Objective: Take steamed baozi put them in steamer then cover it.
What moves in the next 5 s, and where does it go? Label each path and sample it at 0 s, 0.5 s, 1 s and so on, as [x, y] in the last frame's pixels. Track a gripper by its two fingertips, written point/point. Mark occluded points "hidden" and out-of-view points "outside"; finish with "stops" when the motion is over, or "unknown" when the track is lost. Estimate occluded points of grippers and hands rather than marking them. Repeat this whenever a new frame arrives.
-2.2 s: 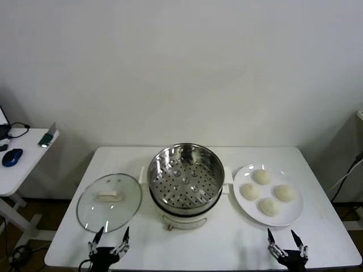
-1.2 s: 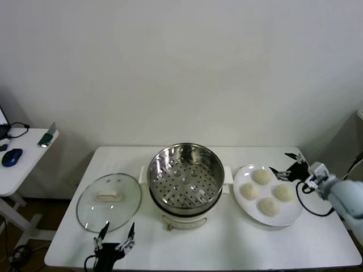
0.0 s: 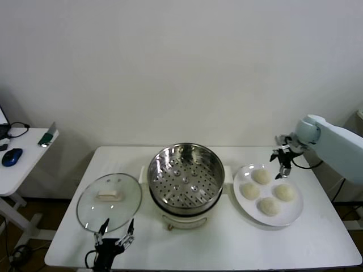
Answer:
white baozi: [262, 176] [261, 176] [260, 175] [259, 174] [254, 164] [230, 139] [199, 140] [189, 159] [186, 165] stops
robot's right gripper: [270, 163]/[274, 180] [266, 166]/[269, 183] [264, 168]/[267, 183] [262, 168]/[264, 181] [256, 153]/[260, 166] [219, 119]/[231, 131] [185, 145]/[202, 150] [182, 159]/[198, 161] [179, 163]/[194, 165] [181, 154]/[202, 160] [232, 136]/[247, 153]

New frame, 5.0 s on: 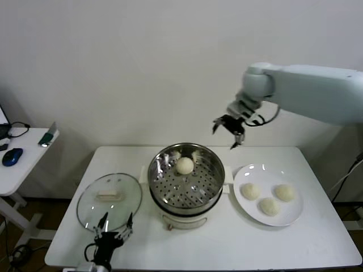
white baozi: [250, 191] [250, 191] [250, 191] [250, 191] [250, 190] [247, 183] [235, 152] [208, 139] [174, 158] [169, 174] [168, 178]
robot's right gripper: [232, 136]/[247, 153] [265, 165]/[272, 185] [260, 179]/[265, 199] [253, 182]/[257, 201] [252, 183]/[255, 200] [254, 179]/[256, 194] [250, 141]/[253, 156] [196, 127]/[198, 145] [174, 155]/[178, 172] [171, 167]/[174, 184] [170, 167]/[173, 187]

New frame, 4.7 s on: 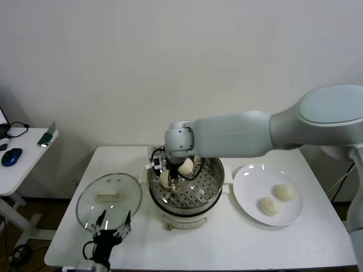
white baozi: [269, 206] [269, 206] [269, 206] [269, 206] [269, 206] [269, 206] [263, 203] [236, 190] [210, 178] [191, 179] [187, 195]
robot's right gripper: [170, 170]/[173, 186] [178, 158]/[182, 179] [242, 145]/[248, 167] [277, 178]/[284, 200] [276, 193]/[281, 214] [271, 197]/[275, 218] [268, 199]/[271, 215] [252, 162]/[259, 177] [201, 150]/[217, 162] [182, 181]/[201, 186] [181, 196]/[200, 198]

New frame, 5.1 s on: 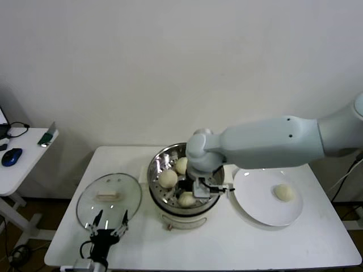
white baozi: [285, 193] [285, 193] [285, 193] [285, 193] [285, 193] [285, 192] [283, 191] [282, 190] [257, 180] [232, 171] [206, 162]
robot's right gripper: [180, 198]/[199, 199] [177, 192]/[200, 195] [215, 154]/[236, 167] [272, 161]/[283, 181] [286, 176]/[293, 196] [284, 180]/[291, 199] [284, 183]/[291, 202] [284, 184]/[289, 199] [272, 157]/[277, 172] [227, 133]/[233, 149] [207, 155]/[213, 172]

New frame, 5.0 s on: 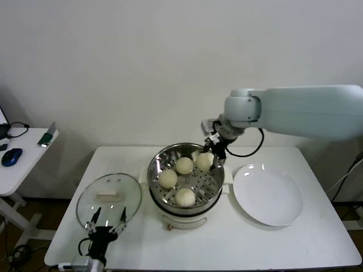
white baozi: [206, 162] [206, 175] [205, 179] stops
robot's left gripper: [100, 207]/[124, 206] [100, 207]/[124, 207] [100, 206]/[124, 206] [100, 203]/[124, 203] [101, 198]/[125, 200] [99, 195]/[123, 199] [83, 189]/[108, 196] [84, 195]/[98, 206] [97, 193]/[104, 203] [102, 181]/[107, 192] [104, 184]/[106, 189]
robot's right gripper: [207, 155]/[213, 172] [207, 169]/[214, 185] [204, 167]/[212, 187] [196, 139]/[197, 161] [231, 99]/[217, 115] [276, 115]/[256, 124] [290, 184]/[268, 188] [292, 203]/[269, 205] [295, 211]/[271, 211] [297, 215]/[274, 215] [297, 215]/[273, 215]

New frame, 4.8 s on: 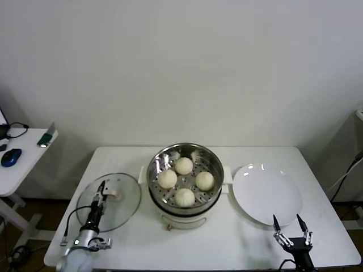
glass lid with cream handle: [108, 202] [100, 197] [93, 188] [100, 165] [148, 166] [184, 168] [190, 173] [185, 174] stops
robot's left gripper: [104, 181]/[107, 189] [103, 186]/[104, 188] [87, 173]/[88, 175] [88, 146]/[89, 147] [139, 145]/[140, 147] [180, 145]/[180, 147] [187, 152]/[187, 153] [183, 154]/[183, 155] [183, 155]/[183, 157] [183, 154]/[184, 162] [168, 151]/[180, 167]

